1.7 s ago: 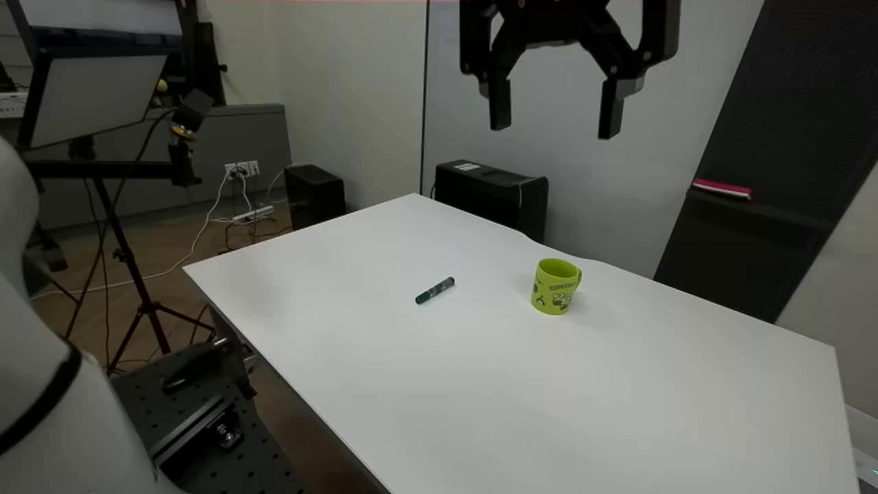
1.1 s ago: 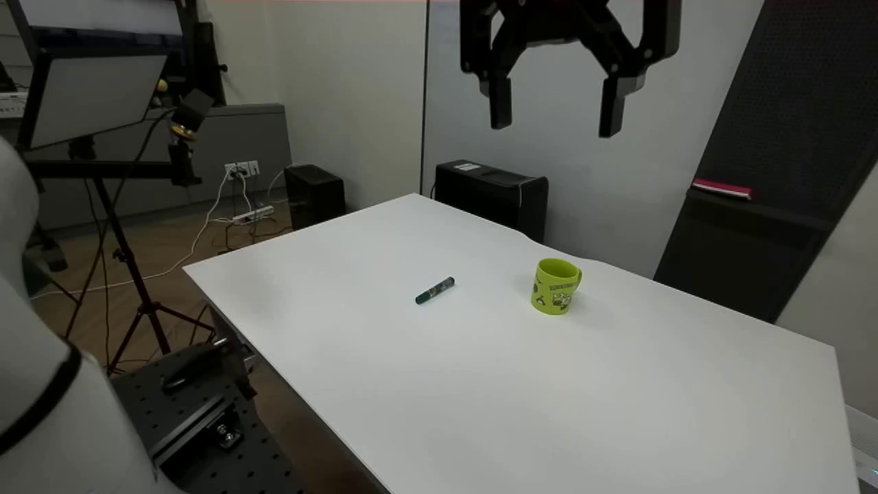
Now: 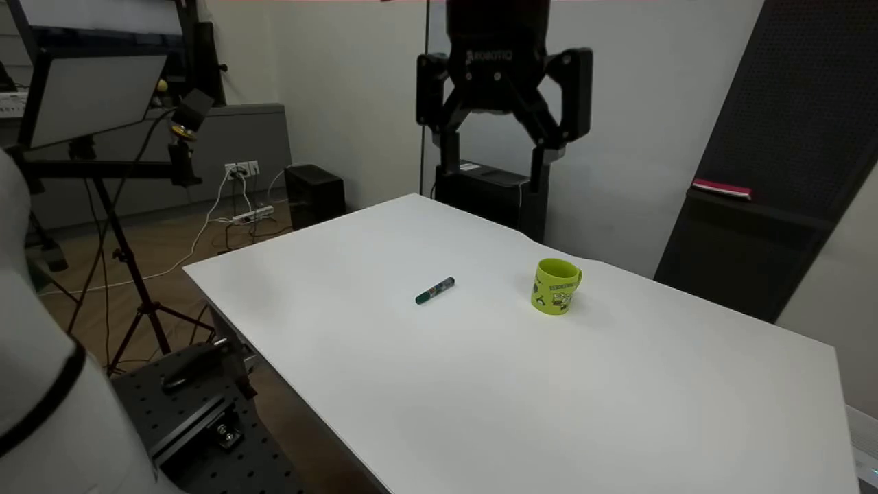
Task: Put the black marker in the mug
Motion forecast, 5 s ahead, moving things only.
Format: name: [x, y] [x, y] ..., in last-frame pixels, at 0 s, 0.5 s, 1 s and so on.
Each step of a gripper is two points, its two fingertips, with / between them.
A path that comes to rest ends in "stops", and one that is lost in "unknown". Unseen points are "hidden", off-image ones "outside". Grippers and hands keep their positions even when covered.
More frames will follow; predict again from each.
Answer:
black two-finger gripper: [450, 174]/[536, 189] [407, 205]/[481, 222] [365, 235]/[426, 254] [331, 261]/[381, 280] [331, 266]/[378, 282] [343, 273]/[385, 286] [379, 283]/[412, 298] [385, 288]/[412, 304] [395, 286]/[421, 303] [409, 291]/[431, 306] [417, 294]/[433, 305]

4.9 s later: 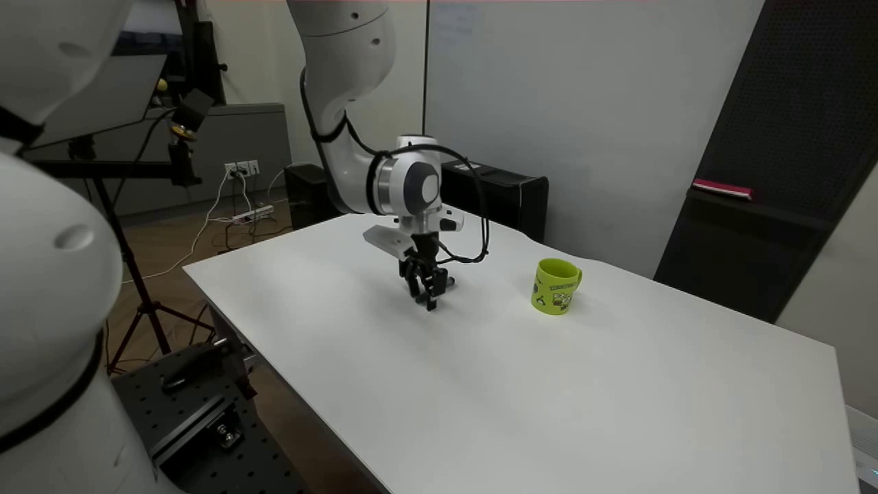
dark marker: [435, 290] [446, 280] [456, 271] [467, 262] [477, 254] [490, 250] [507, 254] [525, 258] [540, 263] stops
black two-finger gripper: [414, 296]/[431, 309] [425, 287]/[437, 296] [435, 277]/[444, 283] [445, 266]/[452, 271] [455, 254]/[461, 260] [467, 247]/[474, 254] [485, 251]/[492, 258] [503, 255]/[510, 262] [519, 261]/[525, 268] [521, 262]/[528, 270] [521, 254]/[527, 262]

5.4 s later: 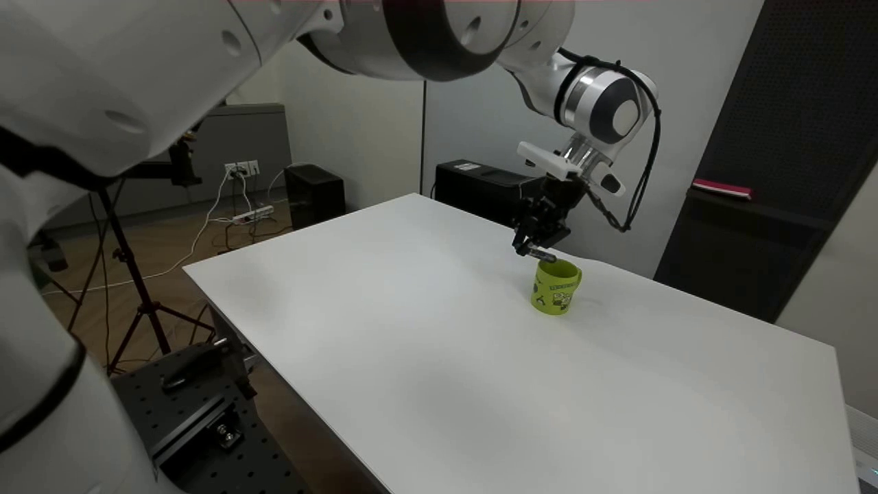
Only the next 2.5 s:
dark marker: [538, 254] [539, 263] [544, 263] [548, 267] [552, 272] hidden
black two-finger gripper: [516, 247]/[521, 254] [520, 253]/[525, 262] [526, 254]/[530, 262] [529, 256]/[535, 265] [525, 252]/[535, 268] [517, 213]/[541, 236]

